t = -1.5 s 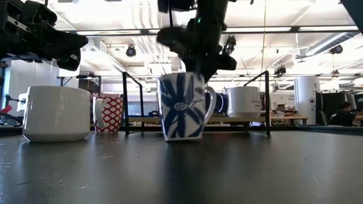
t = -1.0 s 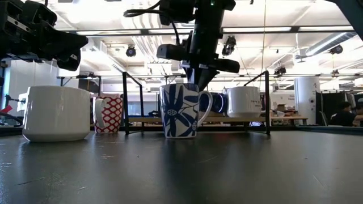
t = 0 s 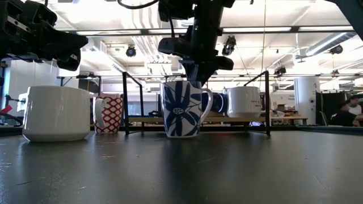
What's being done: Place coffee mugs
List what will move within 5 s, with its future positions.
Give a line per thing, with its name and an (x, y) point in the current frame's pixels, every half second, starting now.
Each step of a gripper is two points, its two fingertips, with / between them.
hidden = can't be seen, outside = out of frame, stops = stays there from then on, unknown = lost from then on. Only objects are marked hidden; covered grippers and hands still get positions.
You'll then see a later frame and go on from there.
blue floral mug: (182, 109) (183, 109) (183, 110) (183, 111) (184, 111) (184, 110) (181, 110) (196, 106) (188, 109) (186, 112) (186, 113)
right gripper: (194, 91)/(199, 91) (188, 89)/(192, 88) (183, 87)/(185, 86) (177, 87)/(179, 86) (176, 91)/(178, 90) (180, 95)/(183, 94) (183, 97)/(187, 97) (200, 93)/(203, 93) (195, 95)/(198, 95) (193, 97)/(197, 97) (196, 90)/(202, 90)

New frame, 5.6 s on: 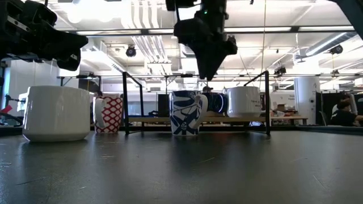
blue floral mug: (186, 113) (186, 113) (186, 113) (186, 113) (186, 113) (186, 113) (190, 111) (204, 98) (218, 83) (202, 84) (196, 95)
right gripper: (202, 79)/(209, 81) (208, 89)/(215, 88) (219, 100)/(224, 100) (229, 100)/(232, 100) (208, 98)/(213, 99) (194, 102)/(200, 105) (190, 104)/(195, 106) (193, 88)/(197, 90) (193, 69)/(197, 71) (178, 71)/(181, 73) (173, 85)/(176, 87)

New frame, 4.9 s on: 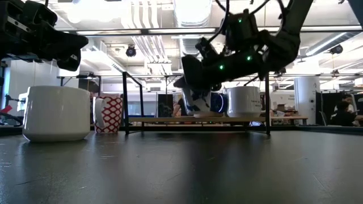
blue floral mug: (197, 95) (191, 95) (191, 96) (192, 97) stops
right gripper: (174, 84)/(176, 87) (167, 85)/(170, 87) (169, 87)/(171, 89) (170, 89)/(173, 91) (170, 91)/(173, 94) (171, 94)/(177, 98) (173, 93)/(180, 96) (175, 83)/(182, 87) (178, 72)/(185, 76) (180, 69)/(185, 72) (179, 78)/(183, 80)

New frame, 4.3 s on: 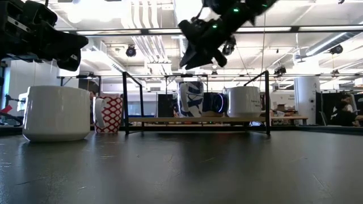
blue floral mug: (191, 99) (191, 99) (192, 99) (192, 99) (197, 99) (204, 99) (209, 99) stops
right gripper: (180, 66)/(186, 69) (179, 74)/(184, 77) (179, 83)/(182, 84) (179, 90)/(182, 90) (185, 91)/(188, 91) (193, 91)/(196, 91) (198, 91)/(201, 91) (199, 91)/(202, 91) (199, 75)/(203, 76) (203, 51)/(208, 54) (222, 32)/(226, 35)

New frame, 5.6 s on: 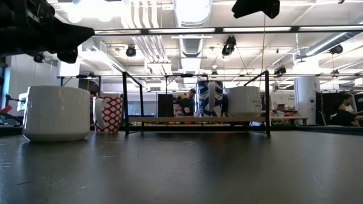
left gripper: (94, 33)/(93, 30) (97, 36)/(96, 33) (107, 55)/(107, 53) (98, 88)/(100, 86) (95, 95)/(99, 93) (95, 94)/(99, 92) (88, 102)/(95, 100) (89, 106)/(96, 105) (93, 109)/(99, 109) stops
right gripper: (232, 11)/(235, 18) (233, 15)/(237, 22) (239, 15)/(242, 22) (249, 17)/(253, 24) (253, 19)/(256, 26) (259, 25)/(261, 31) (260, 27)/(263, 32) stops

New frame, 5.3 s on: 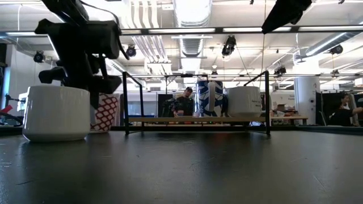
red and white patterned mug: (102, 113) (90, 100) (78, 86) (88, 56) (109, 33) (128, 34) (146, 48) (161, 67) (167, 76) (165, 81) (164, 84)
left gripper: (91, 108)/(97, 108) (93, 96)/(98, 95) (95, 84)/(99, 82) (110, 51)/(114, 50) (129, 25)/(133, 24) (148, 26)/(153, 24) (166, 41)/(170, 40) (180, 62)/(184, 61) (184, 69)/(189, 69) (180, 73)/(184, 72) (180, 76)/(184, 75)
right gripper: (262, 28)/(264, 33) (262, 28)/(264, 33) (262, 28)/(264, 33) (262, 29)/(264, 34) (269, 31)/(271, 35) (279, 35)/(281, 39) (282, 37)/(284, 42) stops

